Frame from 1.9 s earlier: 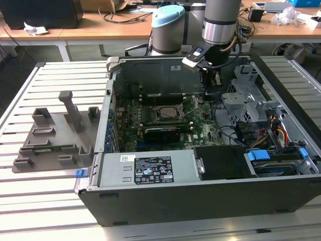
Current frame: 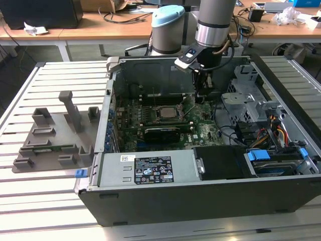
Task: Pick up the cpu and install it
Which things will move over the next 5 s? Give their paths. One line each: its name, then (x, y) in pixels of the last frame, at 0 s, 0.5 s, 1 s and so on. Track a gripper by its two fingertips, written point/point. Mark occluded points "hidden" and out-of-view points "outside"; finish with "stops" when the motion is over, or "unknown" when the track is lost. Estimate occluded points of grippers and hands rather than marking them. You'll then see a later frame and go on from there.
metal CPU socket retention bracket: (188, 105) (187, 105) (187, 104) (186, 104) (186, 104) (184, 104) (183, 103) (182, 103) (181, 103) stops
gripper: (198, 104)/(198, 104) (198, 104)/(198, 104) (196, 104)/(196, 104) (194, 104)/(194, 104) (194, 104)/(194, 104) (191, 104)/(191, 104) (189, 105)/(189, 104) (188, 105)/(188, 104) (187, 105)/(187, 105) stops

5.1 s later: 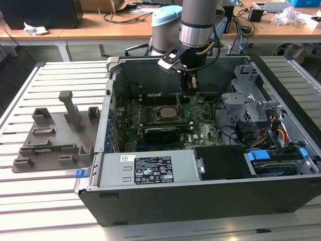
metal CPU socket retention bracket: (179, 103) (169, 112) stops
gripper: (185, 105)/(185, 105) (183, 105)/(183, 105) (180, 107)/(180, 107) (174, 110)/(174, 110) (166, 111)/(166, 110) (163, 114)/(163, 113) (161, 114)/(161, 114) (163, 114)/(162, 114) (168, 114)/(168, 114) (169, 110)/(169, 109) (169, 106)/(169, 106)

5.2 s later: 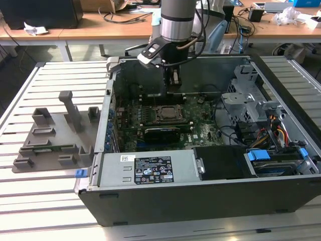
gripper: (169, 103)/(169, 102) (170, 96)/(169, 96) stops

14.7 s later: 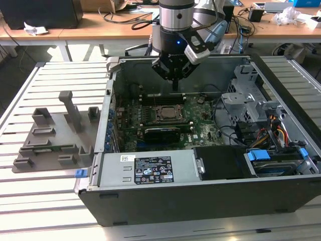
gripper: (175, 92)/(175, 92) (175, 92)/(175, 92) (172, 92)/(172, 92) (169, 92)/(168, 92) (167, 92)/(167, 92) (165, 92)/(165, 92) (164, 92)/(163, 93) (161, 93)/(161, 93) (156, 92)/(156, 92) (152, 92)/(151, 92) (150, 92)/(149, 92)

